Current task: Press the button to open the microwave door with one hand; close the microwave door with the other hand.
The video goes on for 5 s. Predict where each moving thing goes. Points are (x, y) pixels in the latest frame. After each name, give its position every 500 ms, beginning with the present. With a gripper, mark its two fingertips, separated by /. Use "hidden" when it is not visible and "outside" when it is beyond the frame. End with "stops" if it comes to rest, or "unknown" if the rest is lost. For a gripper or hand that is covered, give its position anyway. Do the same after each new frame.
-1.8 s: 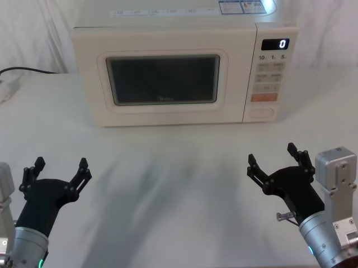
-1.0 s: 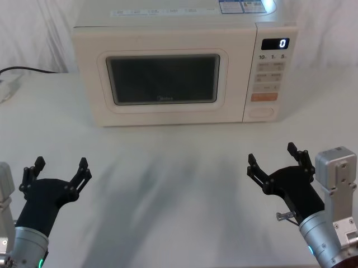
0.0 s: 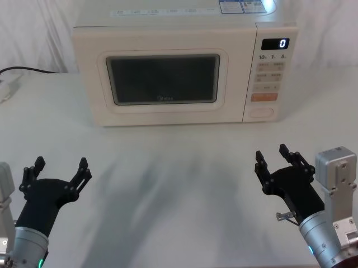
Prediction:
right gripper: (258, 152)/(282, 146) (266, 153)/(278, 150) (270, 152)/(274, 151) (270, 145)/(274, 144) (267, 131)/(272, 130) (266, 120)/(270, 120) (263, 116)/(267, 116) (264, 114)/(267, 114) (265, 112)/(268, 112) stops

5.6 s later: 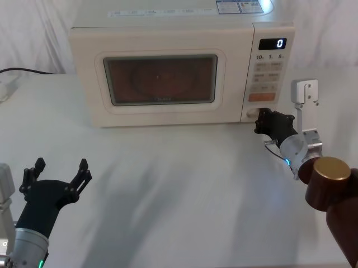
white microwave door: (163, 75) (162, 74) (166, 90) (147, 118) (137, 127) (132, 130) (127, 134) stops
right gripper: (261, 109)/(265, 108) (260, 107)/(264, 107) (258, 108)/(262, 108) (260, 109)/(264, 109) (263, 115)/(267, 115) (267, 123)/(271, 122) (271, 130)/(275, 130) (277, 133)/(281, 133) (284, 135)/(288, 135) (290, 136)/(295, 136) (294, 138)/(298, 138)

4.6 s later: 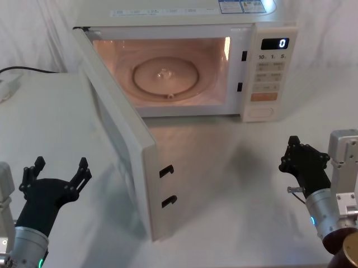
left gripper: (41, 159)/(83, 159) (41, 159)/(83, 159) (41, 159)/(83, 159) (42, 159)/(82, 159) (43, 159)/(81, 160) (45, 160)/(79, 160) (51, 160)/(73, 161) (57, 161)/(65, 162) (60, 158)/(64, 158) (63, 150)/(67, 151) (66, 133)/(70, 134)
right gripper: (291, 137)/(296, 137) (295, 138)/(299, 138) (291, 138)/(303, 138) (285, 139)/(306, 137) (282, 140)/(310, 138) (278, 141)/(314, 139) stops

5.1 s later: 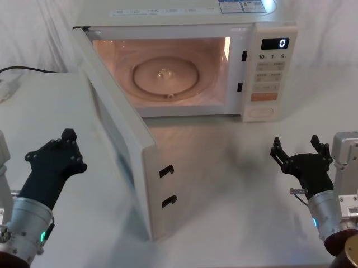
white microwave door: (126, 135) (126, 135) (126, 135) (135, 130) (146, 120) (154, 111) (163, 101) (166, 93) (167, 86) (167, 81) (167, 78)
left gripper: (67, 130)/(71, 130) (75, 110)/(80, 111) (87, 97)/(92, 98) (104, 90)/(109, 91) (122, 86)/(127, 86) (138, 79)/(143, 80) (154, 73)/(159, 74) (164, 64)/(169, 65) (173, 55)/(177, 56) (173, 48)/(177, 48) (172, 44)/(177, 45)

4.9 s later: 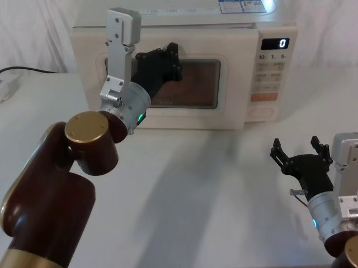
left gripper: (172, 44)/(176, 45) (173, 44)/(178, 44) (173, 42)/(177, 42) (172, 44)/(177, 45) (161, 60)/(165, 61) (138, 91)/(143, 92) (119, 115)/(124, 115) (114, 122)/(119, 122) (109, 128)/(114, 128) (106, 132)/(111, 132) (102, 131)/(118, 131)

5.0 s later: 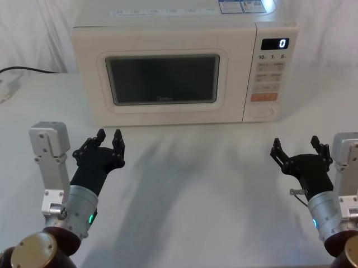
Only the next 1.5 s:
left gripper: (102, 131)/(118, 131) (94, 132)/(126, 132) (92, 132)/(128, 133) (91, 131)/(129, 132)

